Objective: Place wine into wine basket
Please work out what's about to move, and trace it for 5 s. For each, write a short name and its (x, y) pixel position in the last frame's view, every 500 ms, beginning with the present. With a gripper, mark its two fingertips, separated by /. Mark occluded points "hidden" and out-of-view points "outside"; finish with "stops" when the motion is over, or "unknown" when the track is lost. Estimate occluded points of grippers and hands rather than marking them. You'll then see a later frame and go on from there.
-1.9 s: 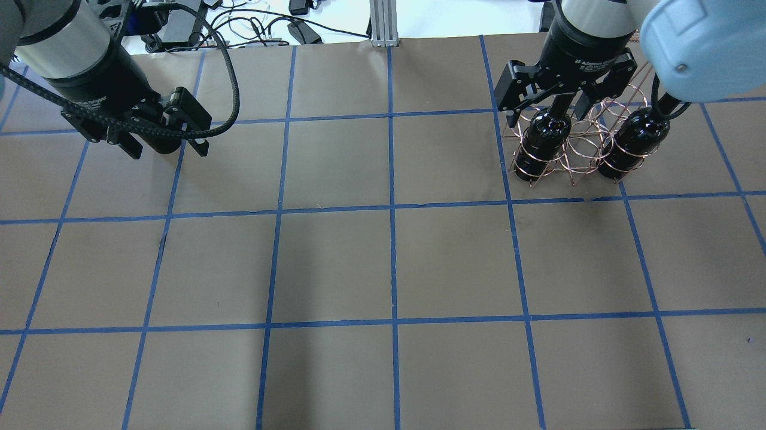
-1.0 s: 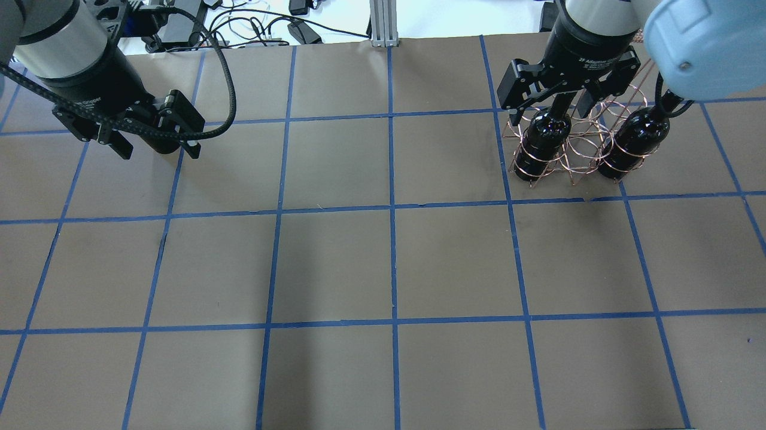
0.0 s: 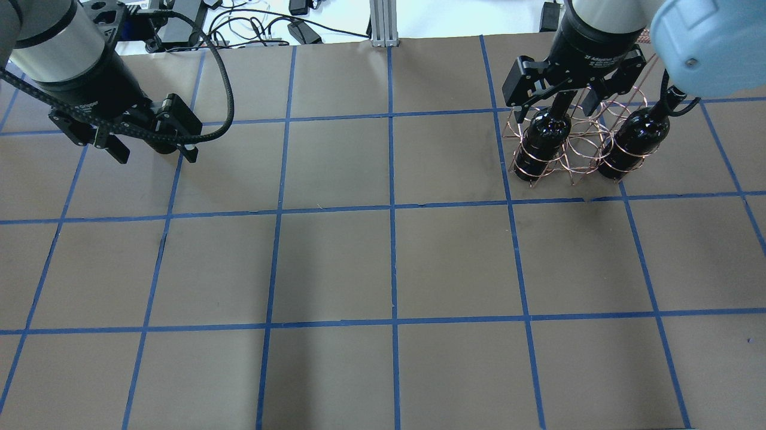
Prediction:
robot's left gripper: (130, 160)/(193, 159) (95, 155)/(158, 150) (49, 136)/(108, 129) (35, 98)/(88, 98) (55, 87)/(102, 88) (80, 87)/(122, 86) (81, 86)/(123, 86) (82, 83)/(121, 84) (91, 83)/(123, 84) (98, 86)/(122, 87) (103, 86)/(117, 87)

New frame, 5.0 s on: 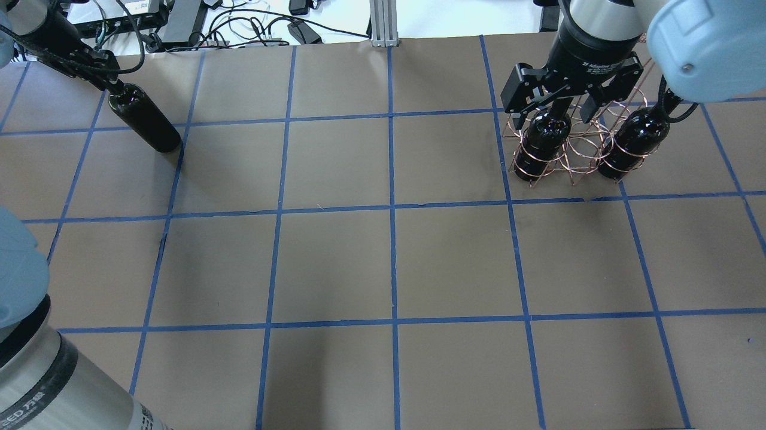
dark wine bottle: (141, 113) (151, 104) (228, 102) (281, 125) (328, 166) (351, 186) (358, 190) stops
robot's left gripper: (103, 86)/(117, 87) (117, 73)/(132, 74) (185, 71)/(202, 70) (259, 100)/(276, 99) (310, 141)/(327, 140) (328, 160)/(345, 159) (342, 166)/(360, 165) (335, 170)/(369, 169) (319, 157)/(371, 154) (283, 121)/(343, 115) (196, 98)/(257, 94)

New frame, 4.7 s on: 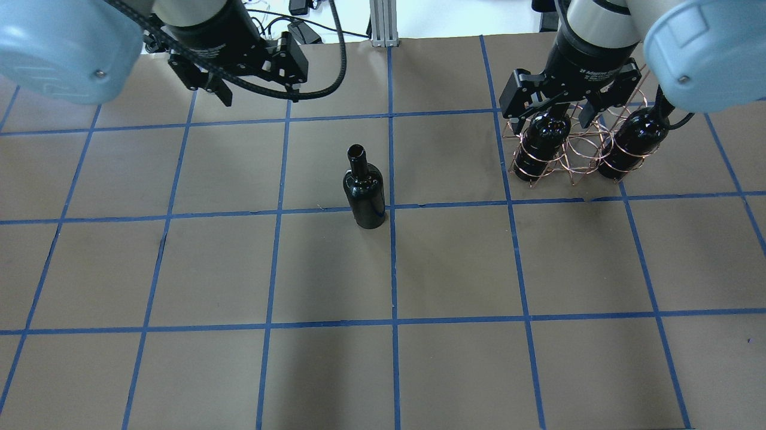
dark wine bottle: (364, 191) (364, 191) (364, 191) (364, 191) (364, 191) (364, 191) (364, 191) (364, 191) (361, 190) (396, 175) (490, 154)
robot's left gripper: (249, 106)/(310, 101) (171, 97)/(232, 93) (156, 113)/(216, 108) (148, 114)/(209, 109) (142, 113)/(202, 109) (141, 113)/(202, 110) (139, 114)/(201, 110) (138, 115)/(200, 111) (140, 116)/(202, 112) stops
robot's right gripper: (517, 128)/(579, 123) (507, 125)/(570, 122) (426, 122)/(490, 126) (343, 136)/(405, 138) (335, 140)/(395, 140) (335, 148)/(389, 148) (333, 151)/(383, 152) (341, 158)/(372, 159) (346, 159)/(364, 160) (369, 141)/(388, 142) (488, 105)/(511, 104)

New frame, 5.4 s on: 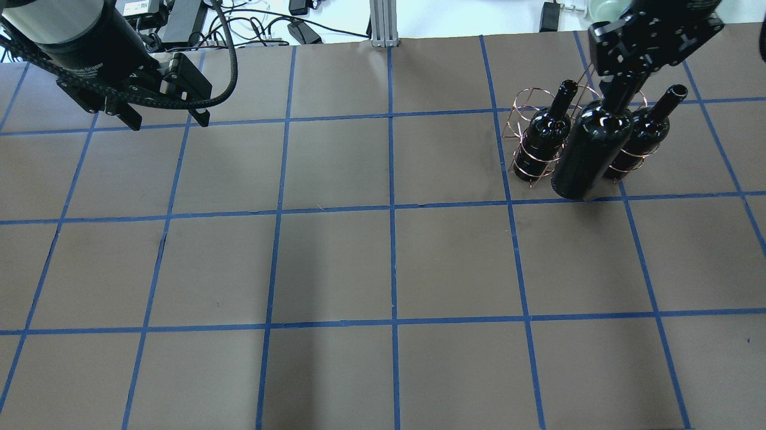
dark wine bottle: (595, 143) (624, 126) (623, 108) (620, 100) (617, 102) (612, 110) (605, 122) (597, 132) (594, 137) stops
robot's left gripper: (142, 125)/(204, 121) (147, 130)/(209, 126) (151, 130)/(214, 128) (152, 132)/(215, 130) (153, 134)/(215, 132) (154, 135)/(216, 134) (155, 139)/(217, 137) stops
robot's right gripper: (604, 91)/(628, 88) (650, 73)/(671, 71) (645, 57)/(666, 54) (642, 50)/(663, 47) (639, 55)/(659, 52) (634, 62)/(653, 59) (622, 83)/(640, 81) (616, 93)/(634, 90) (611, 92)/(655, 85) (613, 71)/(674, 63) (569, 86)/(637, 82)

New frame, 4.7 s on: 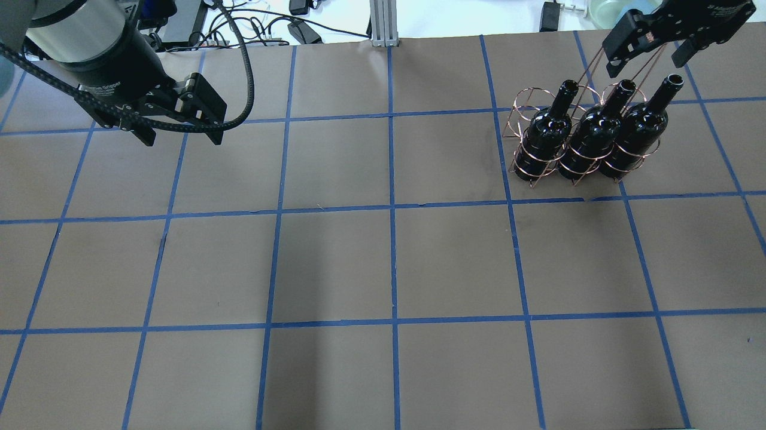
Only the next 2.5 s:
robot's right gripper: (602, 74)/(668, 66) (542, 90)/(609, 86) (525, 99)/(588, 93) (530, 104)/(595, 98) stops

